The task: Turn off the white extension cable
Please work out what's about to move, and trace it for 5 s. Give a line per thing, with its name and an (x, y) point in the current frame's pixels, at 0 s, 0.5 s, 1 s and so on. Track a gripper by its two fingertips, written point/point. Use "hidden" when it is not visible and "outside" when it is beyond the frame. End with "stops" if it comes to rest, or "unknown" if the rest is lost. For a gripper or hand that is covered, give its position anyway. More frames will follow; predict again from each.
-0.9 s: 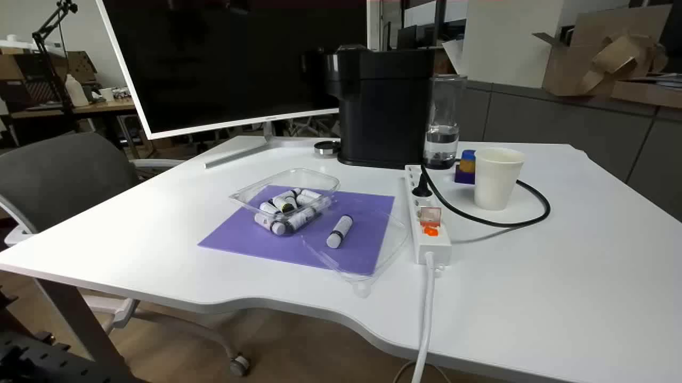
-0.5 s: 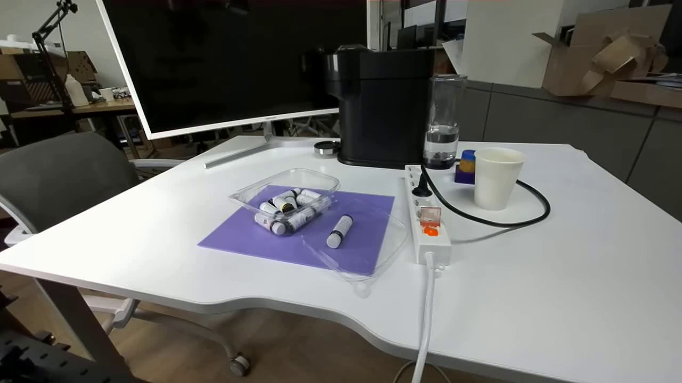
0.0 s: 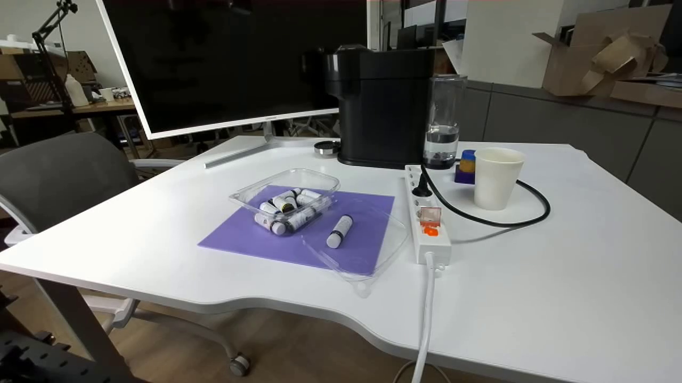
black robot gripper: outside outside (386, 70)/(470, 48) (408, 112)/(483, 93) (401, 133)/(465, 115) (409, 175)/(435, 170) (424, 203)/(432, 203) (434, 218)/(439, 218) (436, 227)/(442, 227) (434, 230)/(439, 230) (431, 232)/(437, 232)

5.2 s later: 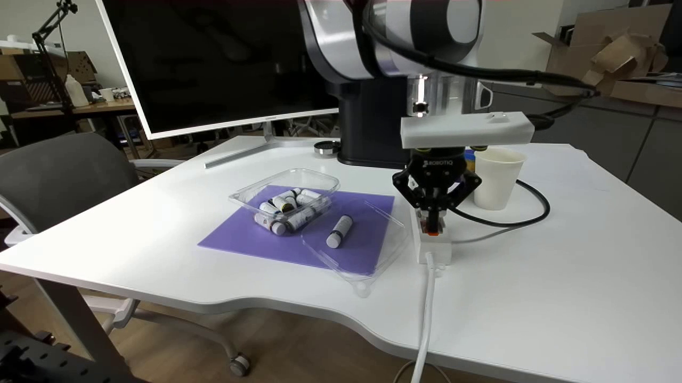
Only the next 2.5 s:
black robot gripper: (430, 233)/(436, 233) (420, 229)/(425, 229) (409, 226)/(415, 226) (389, 199)/(421, 198) (369, 173)/(426, 171) (356, 155)/(430, 153)

